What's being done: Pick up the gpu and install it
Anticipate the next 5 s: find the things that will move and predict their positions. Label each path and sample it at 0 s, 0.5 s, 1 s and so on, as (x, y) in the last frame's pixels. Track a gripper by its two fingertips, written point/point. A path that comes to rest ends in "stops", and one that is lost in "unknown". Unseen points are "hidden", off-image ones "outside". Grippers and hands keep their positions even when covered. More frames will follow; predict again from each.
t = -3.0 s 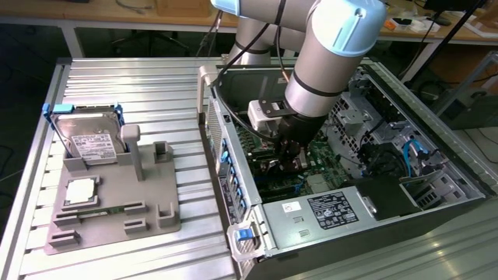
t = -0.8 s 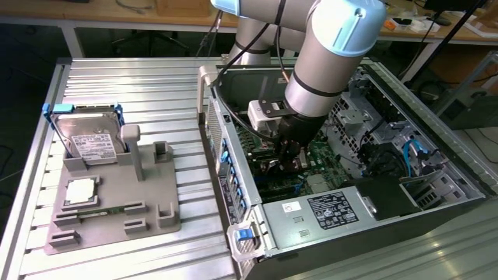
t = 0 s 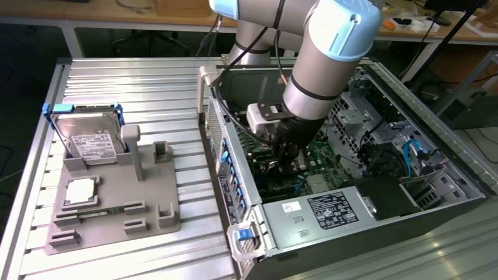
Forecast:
gripper: (273, 165)/(275, 172) (272, 166)/(275, 173) (272, 166)/(275, 173) (272, 166)/(275, 173) (272, 166)/(274, 173) (271, 165)/(274, 172) (271, 167)/(273, 174) (271, 167)/(273, 174) (272, 155)/(278, 170) (275, 145)/(284, 164) (278, 149)/(282, 158)

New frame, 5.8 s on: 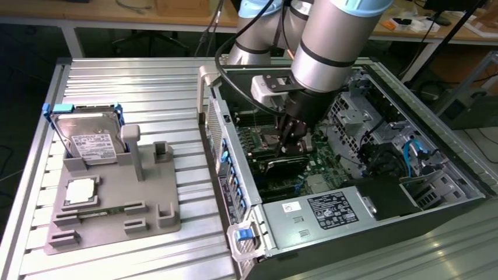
gripper: (280, 153)/(280, 153) (280, 153)/(280, 153) (280, 152)/(280, 152) (280, 152)/(280, 153) (279, 154)/(279, 155) (277, 158)/(278, 158) (277, 159)/(277, 159) (273, 151)/(273, 151) (261, 151)/(262, 151) (250, 152)/(250, 153) (247, 152)/(247, 152)

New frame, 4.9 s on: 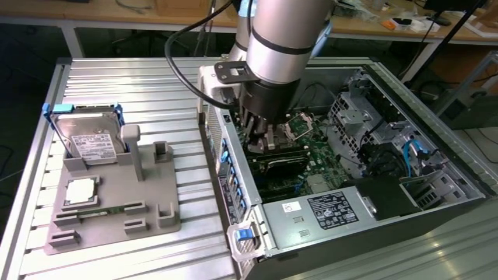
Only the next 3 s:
gripper: (248, 152)/(248, 152) (243, 152)/(243, 152) (242, 154)/(242, 155) (241, 156)/(242, 156) (250, 153)/(250, 153) (261, 151)/(261, 152) (261, 151)/(261, 152)

